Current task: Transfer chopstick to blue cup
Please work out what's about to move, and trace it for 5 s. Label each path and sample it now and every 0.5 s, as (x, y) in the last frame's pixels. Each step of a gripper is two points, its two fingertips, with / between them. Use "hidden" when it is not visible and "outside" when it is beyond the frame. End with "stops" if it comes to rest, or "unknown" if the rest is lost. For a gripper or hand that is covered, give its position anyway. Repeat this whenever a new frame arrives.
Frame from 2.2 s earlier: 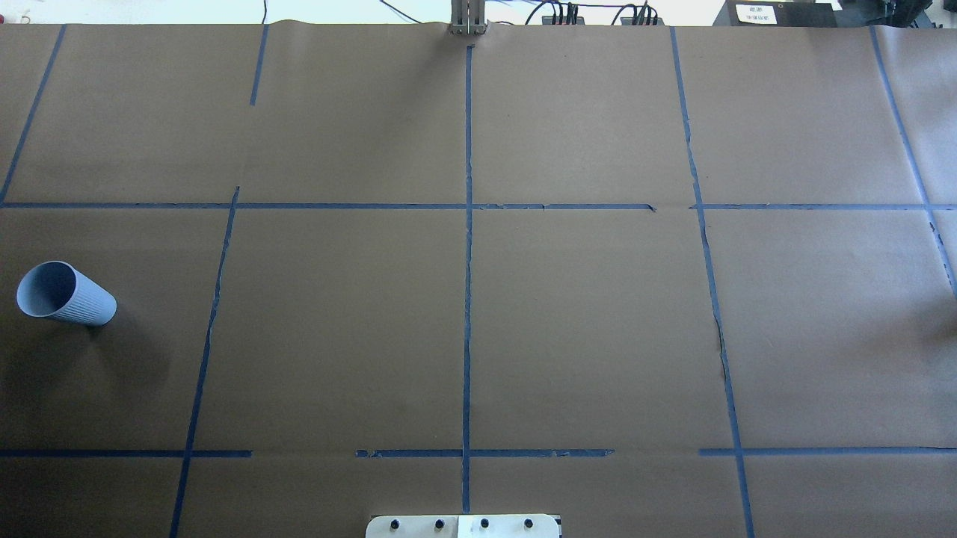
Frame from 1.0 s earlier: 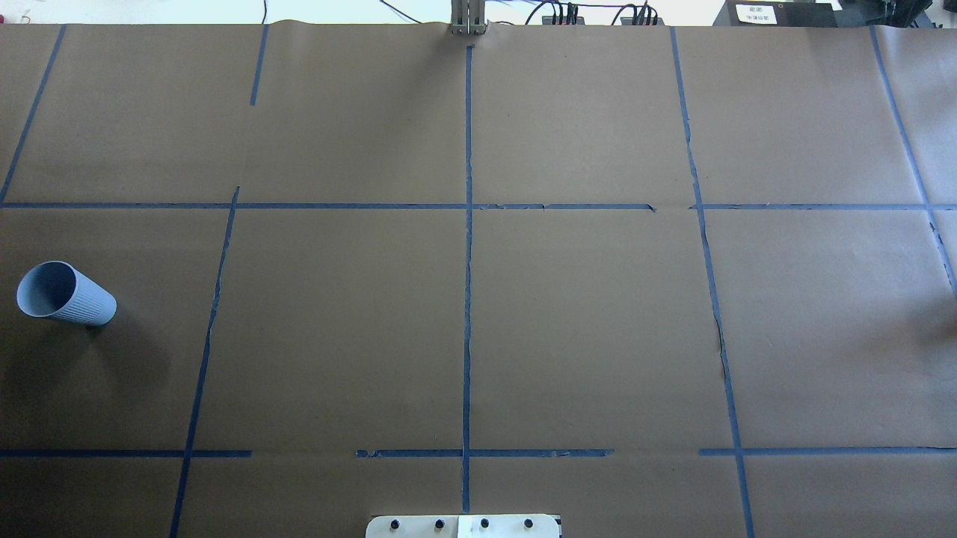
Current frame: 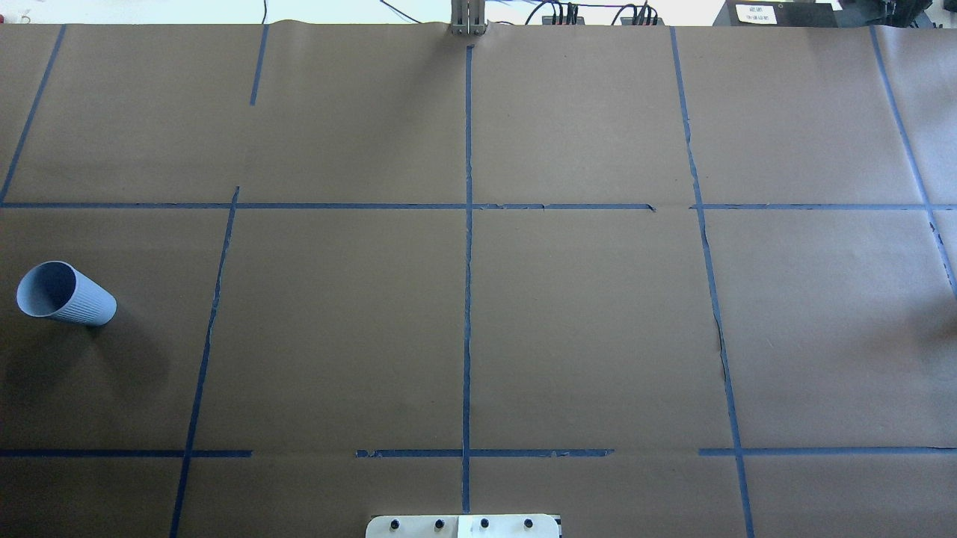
blue ribbed cup: (67, 294) (67, 294) (67, 294) (67, 294) (67, 295) (69, 295) (153, 253) (375, 261) (451, 276) (462, 281) (463, 287)
robot's left gripper: outside outside outside/(30, 274) outside/(51, 291) (14, 300)/(43, 298) (32, 296)/(35, 296) (100, 241)/(103, 240) (350, 272)/(353, 271) (428, 287)/(431, 286) (436, 293)/(438, 292) (438, 302)/(443, 300)

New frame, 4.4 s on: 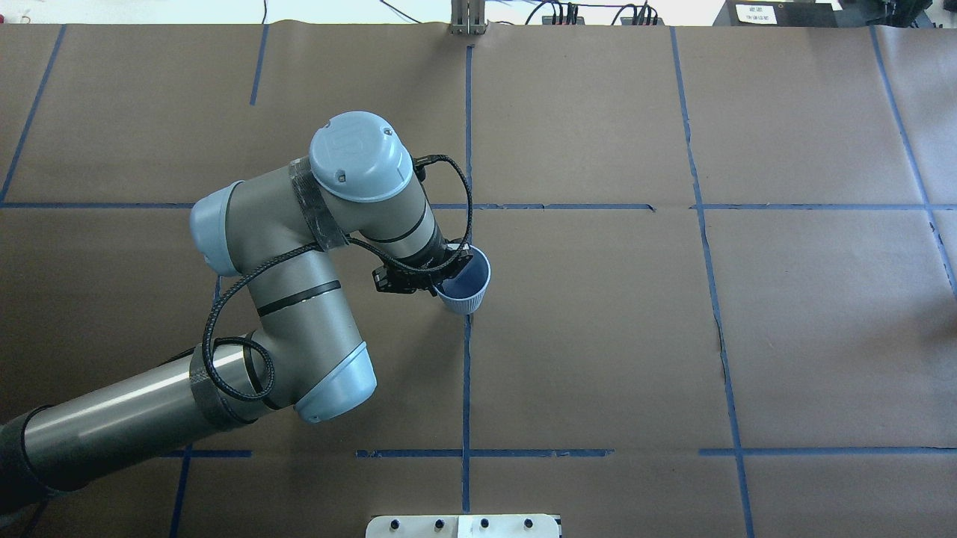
robot's left gripper: (435, 291)/(438, 290) (439, 301)/(441, 300) (420, 303)/(456, 291) (366, 284)/(426, 261) (245, 266)/(317, 241) (196, 251)/(272, 228) stops

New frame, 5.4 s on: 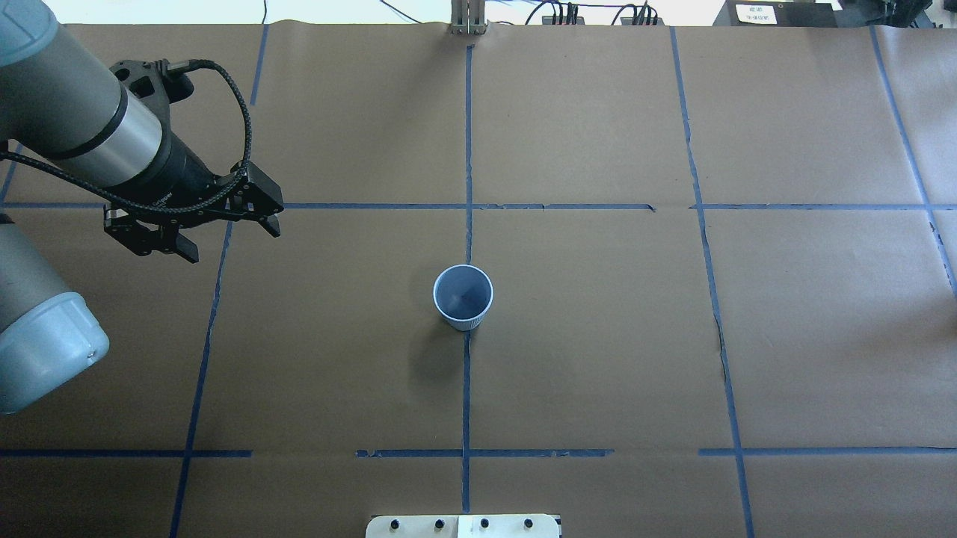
pink chopstick: hidden hidden hidden hidden hidden hidden (540, 130) (490, 167) (455, 226) (462, 255) (465, 259)
robot's left gripper: (198, 253)/(273, 230) (198, 254)/(273, 232) (199, 255)/(274, 232) (199, 255)/(274, 232) (193, 252)/(268, 231) (128, 221)/(203, 215) (31, 182)/(107, 187) outside/(13, 170) outside stops
robot's right gripper: outside outside outside outside outside outside (613, 39)/(622, 40) (492, 118)/(501, 118) (451, 192)/(459, 191) (453, 226)/(461, 225) (428, 237)/(481, 230)

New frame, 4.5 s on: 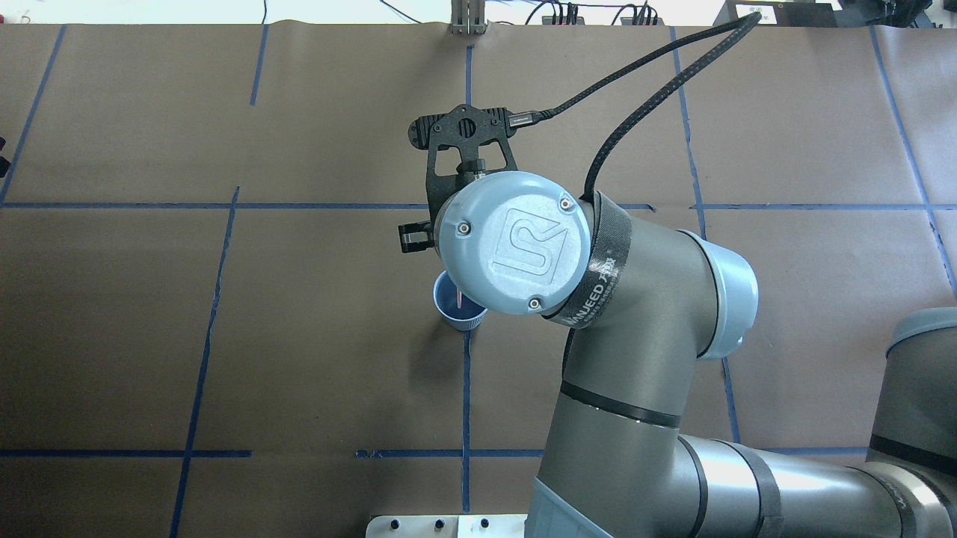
robot's right gripper: (453, 228)/(461, 226) (426, 237)/(482, 229) (470, 203)/(548, 196) (691, 127)/(763, 113) (882, 107)/(940, 88) outside outside outside outside outside outside

